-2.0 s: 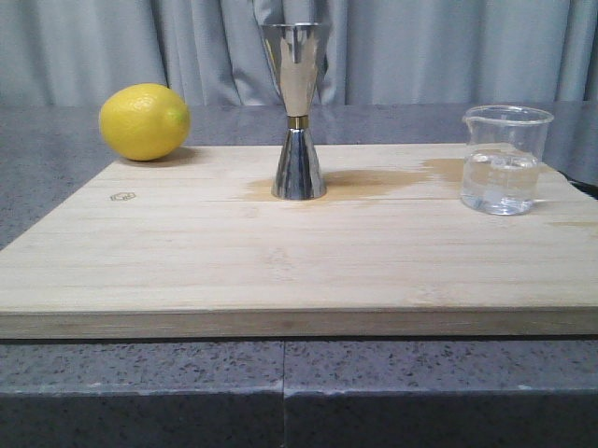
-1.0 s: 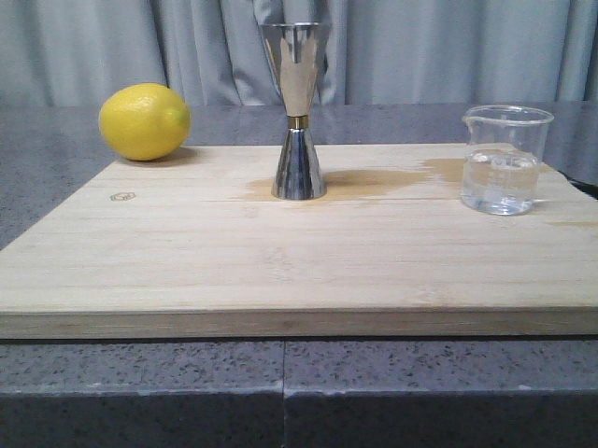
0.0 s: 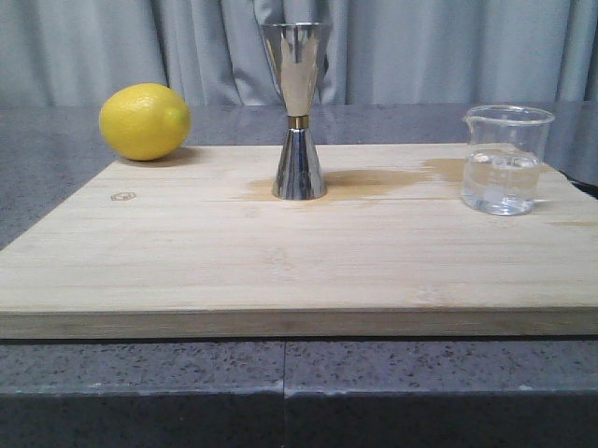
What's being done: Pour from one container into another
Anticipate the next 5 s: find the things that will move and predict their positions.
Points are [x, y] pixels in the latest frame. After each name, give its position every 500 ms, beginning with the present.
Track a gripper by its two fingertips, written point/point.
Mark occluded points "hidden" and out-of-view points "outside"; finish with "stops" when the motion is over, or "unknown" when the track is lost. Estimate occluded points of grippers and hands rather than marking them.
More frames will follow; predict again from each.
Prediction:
robot's left gripper: outside outside outside outside outside outside outside [84, 13]/[95, 3] [139, 65]/[147, 63] [235, 101]/[244, 108] [315, 111]/[326, 121]

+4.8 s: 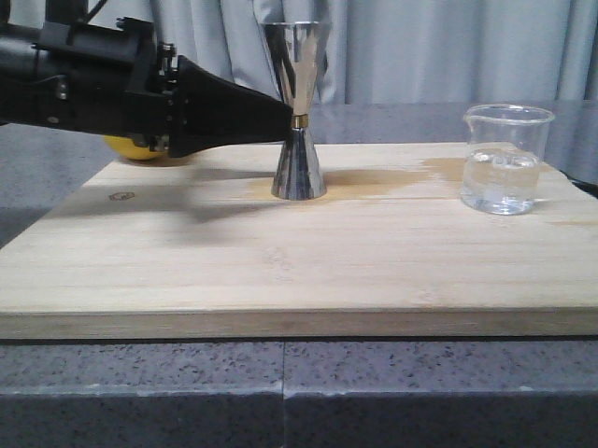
steel double-cone jigger: [297, 111] [297, 111] [297, 111] [300, 101] [302, 92] [304, 86] stops
robot's left gripper: [283, 114]/[293, 122] [329, 111]/[341, 121] [330, 112]/[339, 120] [332, 113]/[337, 118] [336, 92]/[341, 96] stops
robot's right gripper: outside outside outside outside outside outside outside outside outside [544, 38]/outside [500, 125]/[583, 119]

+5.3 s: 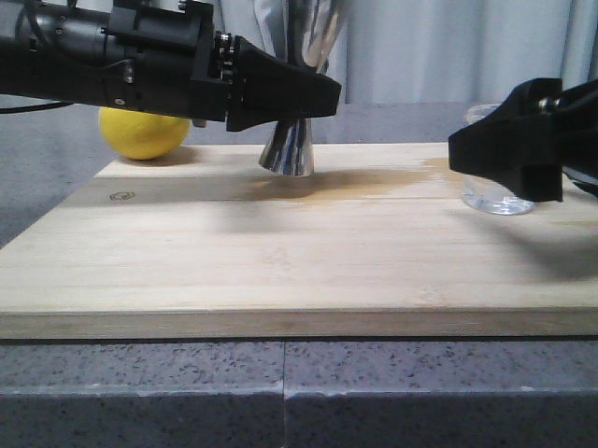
small glass beaker: [505, 160] [505, 159] [505, 158] [501, 157] [499, 157] [477, 139] [438, 75] hidden hidden hidden hidden
robot's right gripper: [465, 150]/[545, 141] [432, 168]/[507, 155] [437, 167]/[489, 160] [436, 169]/[479, 162] [431, 169]/[473, 162] [424, 166]/[464, 157] [382, 95]/[419, 82] [371, 27]/[405, 8] [362, 24]/outside [352, 28]/outside [349, 9]/outside

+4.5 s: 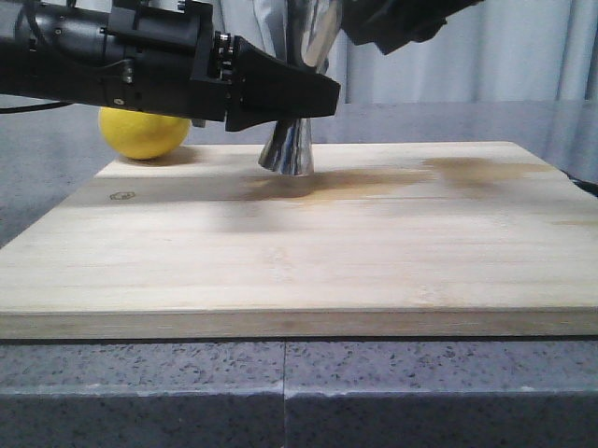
robot's right gripper: [352, 28]/outside [349, 9]/outside [349, 13]/outside [338, 3]/outside [337, 3]/outside [337, 4]/outside [337, 4]/outside [337, 5]/outside [337, 4]/outside outside outside

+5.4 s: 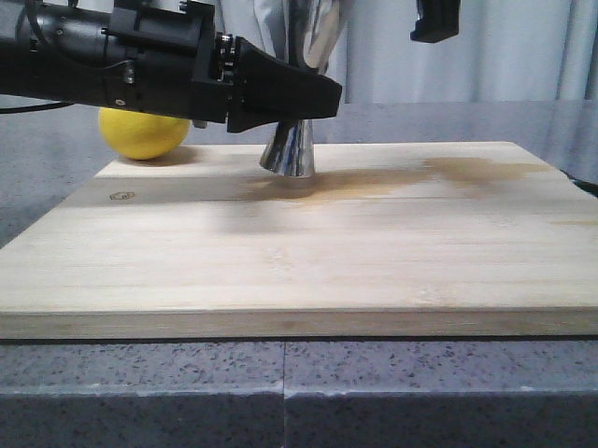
small glass beaker: hidden hidden hidden hidden [524, 3] [518, 45] [519, 84] [510, 124] [506, 140] stops
robot's right gripper: outside outside outside outside [468, 25]/[502, 17] [461, 65]/[494, 59] [465, 96]/[499, 87] [449, 155]/[480, 146] [442, 145]/[489, 131] [526, 31]/[588, 22] outside

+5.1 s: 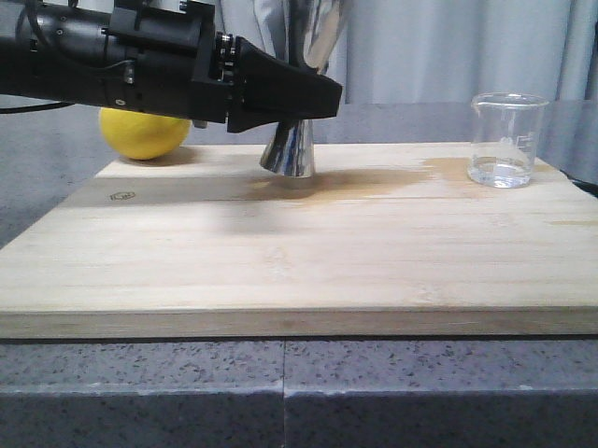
steel double-cone jigger: [305, 87] [305, 87] [305, 87] [305, 87] [305, 87] [305, 93] [305, 101] [303, 104] [299, 103] stops
robot's left gripper: [337, 94]/[341, 98] [337, 94]/[341, 98] [337, 94]/[341, 98] [337, 94]/[341, 98] [337, 94]/[341, 98] [335, 96]/[339, 101] [336, 100]/[340, 105] [333, 116]/[336, 121] [325, 115]/[329, 120] stops

